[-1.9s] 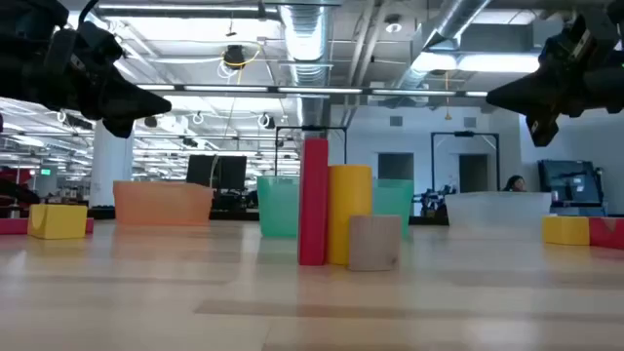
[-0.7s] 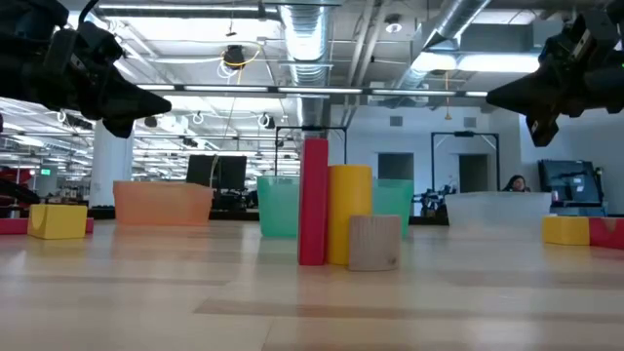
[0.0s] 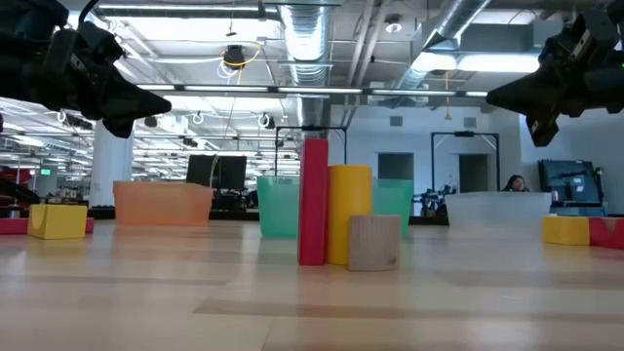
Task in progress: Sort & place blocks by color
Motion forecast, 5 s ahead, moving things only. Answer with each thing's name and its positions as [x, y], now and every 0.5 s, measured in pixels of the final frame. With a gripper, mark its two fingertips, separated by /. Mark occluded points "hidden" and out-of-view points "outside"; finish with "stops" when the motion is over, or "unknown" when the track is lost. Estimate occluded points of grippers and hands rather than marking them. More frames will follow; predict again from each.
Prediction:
robot's left gripper: [170, 109]/[170, 109] [170, 109]/[170, 109] [170, 109]/[170, 109] [170, 109]/[170, 109] [170, 109]/[170, 109] [170, 107]/[170, 107] [179, 79]/[179, 79] [179, 45]/[179, 45] [164, 81]/[158, 73] [154, 149]/[123, 132] [107, 166]/[43, 152]
robot's right gripper: [487, 102]/[486, 106] [487, 102]/[486, 106] [487, 102]/[486, 106] [487, 102]/[486, 106] [487, 102]/[486, 106] [487, 102]/[486, 106] [482, 71]/[481, 76] outside/[486, 5] [439, 14]/[437, 19] [415, 11]/[414, 21] [413, 26]/[412, 43]

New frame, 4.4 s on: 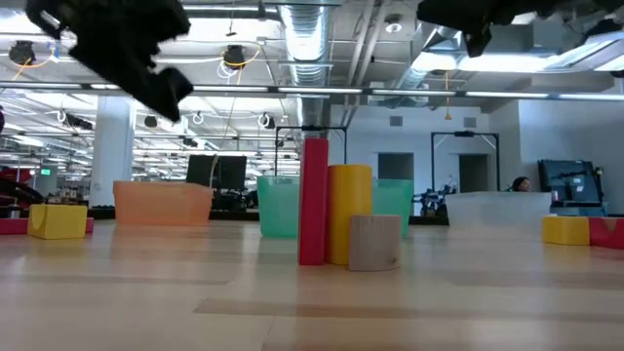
yellow arch block: [58, 221] [58, 221] [59, 221] [67, 215] [105, 182] [158, 144] hidden hidden hidden hidden hidden
robot's left gripper: [173, 125]/[147, 107] [109, 158]/[45, 139] [93, 221]/[26, 219] [97, 231]/[36, 232] [97, 213]/[74, 212] [219, 111]/[220, 112] [176, 161]/[185, 160] [176, 187]/[190, 187] [186, 166]/[207, 161] [267, 98]/[268, 82] [274, 91]/[268, 73]
robot's right gripper: [418, 11]/[417, 18] [414, 26]/[413, 42] [415, 27]/[413, 44] [417, 33]/[415, 48] [422, 27]/[419, 42] [417, 7]/[414, 22] [412, 12]/[411, 25] [408, 19]/[408, 32] [408, 18]/[408, 31] [453, 50]/[458, 73] [609, 128]/outside

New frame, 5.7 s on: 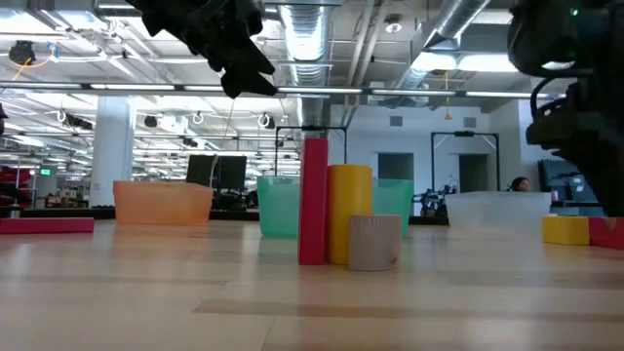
red arch block: [612, 233] [612, 233] [612, 233] [538, 139] [427, 134] [355, 144] hidden hidden hidden hidden hidden
yellow cube: [566, 230] [566, 230] [566, 230] [530, 229] [523, 229] stops
robot's left gripper: [274, 92]/[272, 73] [273, 95]/[274, 75] [273, 96]/[274, 78] [269, 101]/[270, 83] [257, 113]/[260, 98] [226, 115]/[229, 102] [229, 112]/[231, 99] [271, 74]/[274, 61] [301, 56]/[308, 38] [264, 71]/[269, 52] [206, 115]/[213, 101]
robot's right gripper: [618, 219]/outside [595, 240]/outside [619, 243]/outside [543, 141]/[561, 147] [382, 106]/[388, 116] [351, 164]/[359, 174] [360, 146]/[373, 161] [449, 84]/[467, 106] [532, 64]/[561, 88] [532, 121]/[562, 143] [508, 156]/[535, 164]

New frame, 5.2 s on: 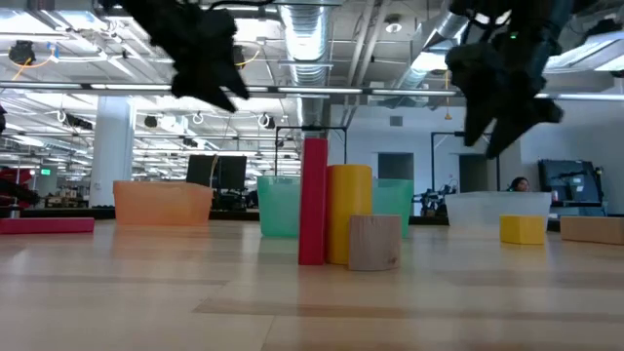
flat yellow block: hidden hidden hidden hidden hidden [302, 115] [224, 95] hidden hidden hidden hidden
robot's left gripper: [238, 111]/[250, 99] [293, 164]/[286, 164] [300, 205]/[289, 210] [301, 221]/[291, 224] [287, 214]/[284, 214] [292, 121]/[289, 119] [219, 91]/[219, 87] [151, 157]/[161, 154] [153, 183]/[177, 178] [170, 145]/[185, 131] [33, 124]/outside
robot's right gripper: [467, 146]/[489, 158] [469, 124]/[488, 143] [482, 122]/[501, 142] [485, 127]/[505, 146] [482, 128]/[504, 146] [457, 120]/[483, 140] [407, 91]/[430, 118] [387, 99]/[406, 121] [391, 100]/[406, 122] [400, 101]/[413, 123] [398, 100]/[414, 124]

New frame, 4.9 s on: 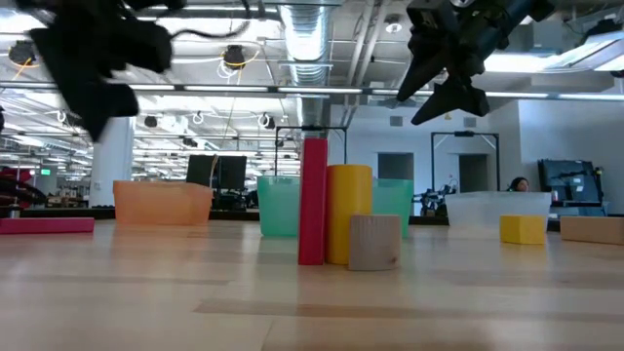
plain wooden rectangular block: hidden hidden hidden hidden hidden hidden [195, 34] [280, 3] [313, 11] [329, 32] [422, 89]
robot's left gripper: [90, 139]/[68, 111] outside outside outside outside [61, 103]/[62, 102] [221, 18]/[221, 15] [305, 1]/outside [326, 14]/[326, 10] [330, 33]/[331, 23] [284, 90]/[293, 66]
robot's right gripper: [398, 100]/[414, 124] [399, 101]/[414, 124] [400, 101]/[414, 124] [400, 101]/[414, 124] [402, 99]/[416, 123] [399, 102]/[413, 125] [337, 19]/[341, 52] outside outside outside [408, 66]/[410, 70]

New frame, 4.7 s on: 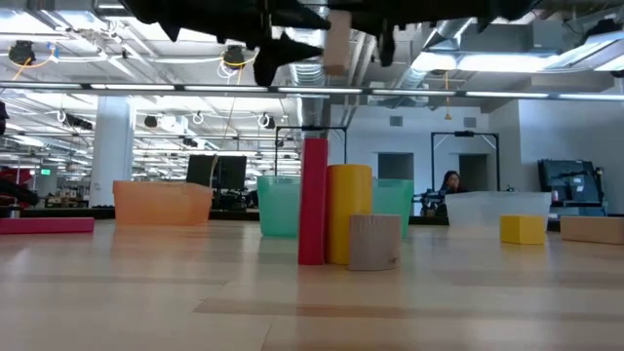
yellow cube: [523, 229] [523, 229] [523, 229] [523, 229] [523, 229] [523, 229] [523, 229] [522, 229] [521, 229] [477, 191] [363, 131]
plain wooden rectangular block: [337, 42] [479, 121] [497, 161] hidden hidden hidden hidden hidden hidden hidden hidden
robot's left gripper: [324, 54]/[327, 32] [277, 93]/[288, 71] [279, 92]/[290, 67] [280, 90]/[291, 63] [280, 93]/[292, 66] [279, 93]/[292, 70] [279, 93]/[291, 70] [279, 94]/[291, 71] [274, 101]/[286, 79] [259, 106]/[271, 88] [229, 106]/[243, 90]
robot's right gripper: [329, 7]/[330, 14] [451, 103]/[454, 105] [470, 150]/[474, 151] [472, 169]/[486, 168] [478, 139]/[498, 140] [498, 121]/[520, 133] [541, 174]/[571, 178] [496, 178]/[526, 192] [507, 231]/[542, 236] [484, 222]/[497, 224] [356, 116]/[366, 124]

